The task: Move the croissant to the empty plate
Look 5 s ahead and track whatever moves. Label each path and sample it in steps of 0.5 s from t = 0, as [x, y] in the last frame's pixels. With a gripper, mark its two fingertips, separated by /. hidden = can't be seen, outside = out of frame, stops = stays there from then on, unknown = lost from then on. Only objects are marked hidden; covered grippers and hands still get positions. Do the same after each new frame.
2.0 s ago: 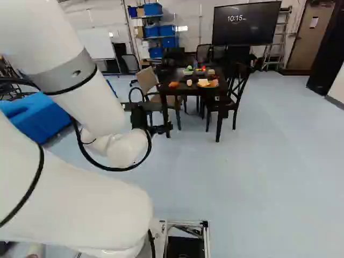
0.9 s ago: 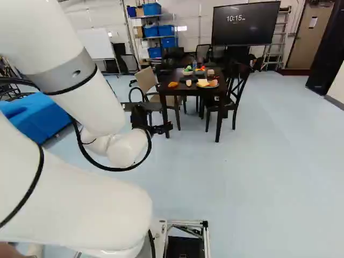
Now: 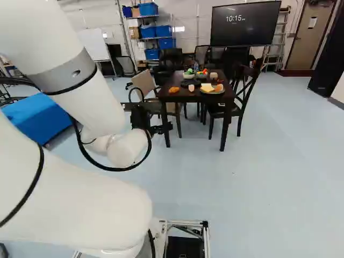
golden brown croissant: [174, 90] [174, 94] [169, 99] [163, 104] [160, 109] [157, 114] [154, 118] [152, 122] stops
black gripper with orange fingertips: [140, 128]/[171, 126] [140, 128]/[171, 126] [140, 128]/[171, 126] [140, 128]/[171, 126] [140, 128]/[171, 126] [140, 128]/[171, 126] [140, 128]/[171, 126] [140, 127]/[171, 125] [139, 126]/[170, 124] [135, 123]/[166, 122] [131, 121]/[161, 119]

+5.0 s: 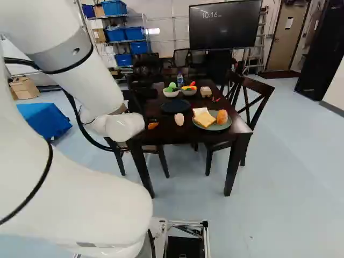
black gripper with orange fingertips: [131, 120]/[160, 119] [128, 119]/[157, 116] [130, 118]/[157, 114] [133, 118]/[159, 114] [132, 118]/[157, 115] [131, 118]/[155, 116] [129, 117]/[152, 117] [128, 114]/[149, 119] [131, 111]/[148, 120] [133, 112]/[150, 119] [135, 113]/[152, 119]

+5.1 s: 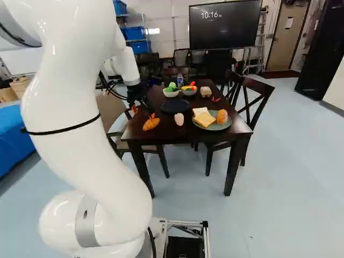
golden brown croissant: [151, 124] [151, 124] [151, 124] [151, 124] [151, 124] [150, 124] [148, 124] [148, 124] [148, 119] [149, 113] [152, 108]
black gripper with orange fingertips: [135, 113]/[152, 119] [139, 118]/[156, 122] [140, 120]/[157, 123] [141, 120]/[158, 124] [142, 121]/[158, 125] [144, 121]/[156, 124] [145, 121]/[154, 124] [145, 121]/[154, 124] [145, 116]/[154, 119] [146, 111]/[155, 113] [149, 105]/[158, 108]

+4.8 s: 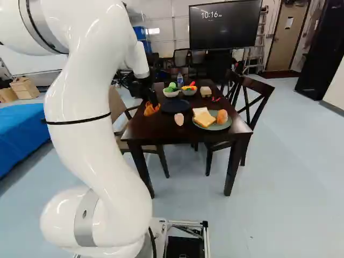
golden brown croissant: [150, 110] [154, 106] [159, 102] [167, 100] [169, 99] [169, 101] [169, 103] [169, 105] stops
black gripper with orange fingertips: [147, 107]/[157, 109] [151, 103]/[160, 105] [156, 99]/[164, 102] [164, 98]/[173, 101] [166, 97]/[174, 99] [166, 99]/[174, 101] [166, 101]/[174, 104] [165, 102]/[174, 105] [163, 101]/[176, 105] [162, 99]/[177, 104] [162, 96]/[176, 102]

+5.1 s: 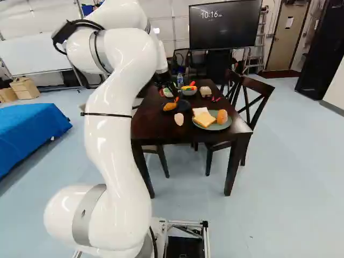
black gripper with orange fingertips: [162, 96]/[176, 102] [160, 94]/[175, 100] [159, 94]/[174, 99] [158, 94]/[174, 100] [158, 95]/[174, 101] [156, 97]/[175, 104] [153, 101]/[175, 106] [149, 106]/[172, 108] [145, 111]/[170, 111] [144, 115]/[170, 115] [142, 120]/[170, 119]

